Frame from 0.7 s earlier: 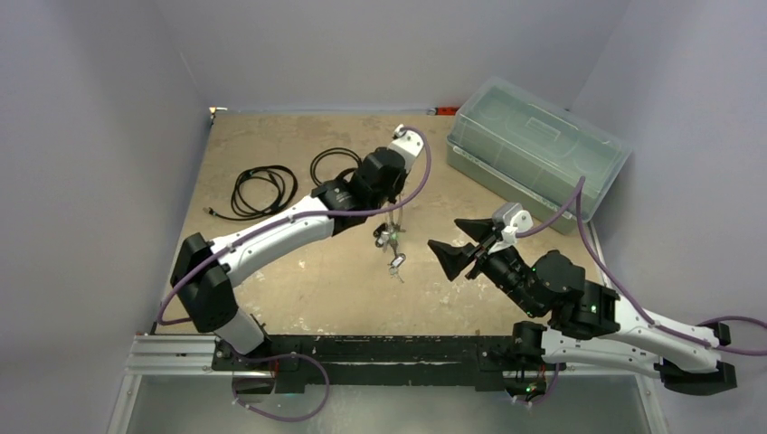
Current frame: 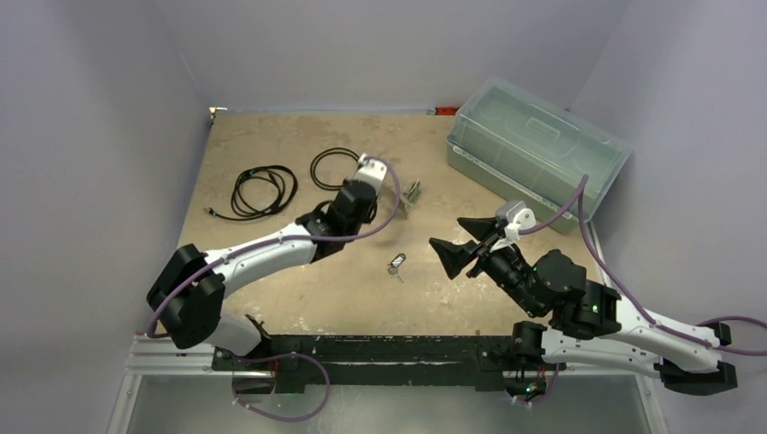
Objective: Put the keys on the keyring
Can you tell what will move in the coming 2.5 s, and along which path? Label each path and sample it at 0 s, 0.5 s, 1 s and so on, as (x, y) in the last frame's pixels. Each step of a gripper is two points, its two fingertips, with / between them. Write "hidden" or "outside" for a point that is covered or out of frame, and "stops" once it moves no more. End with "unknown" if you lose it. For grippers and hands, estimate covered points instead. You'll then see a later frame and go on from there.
large metal keyring with tagged keys: (395, 198) (378, 230) (373, 234) stops
robot's left gripper: (360, 195)/(362, 196) (339, 237)/(341, 238) (309, 243)/(344, 248) (242, 189)/(287, 177) (237, 203)/(283, 197) (242, 201)/(285, 194)
robot's right gripper: (429, 237)/(455, 218) (418, 241)/(445, 221) (418, 229)/(455, 211) (403, 212)/(443, 200) (343, 234)/(377, 211) (322, 222)/(350, 200)

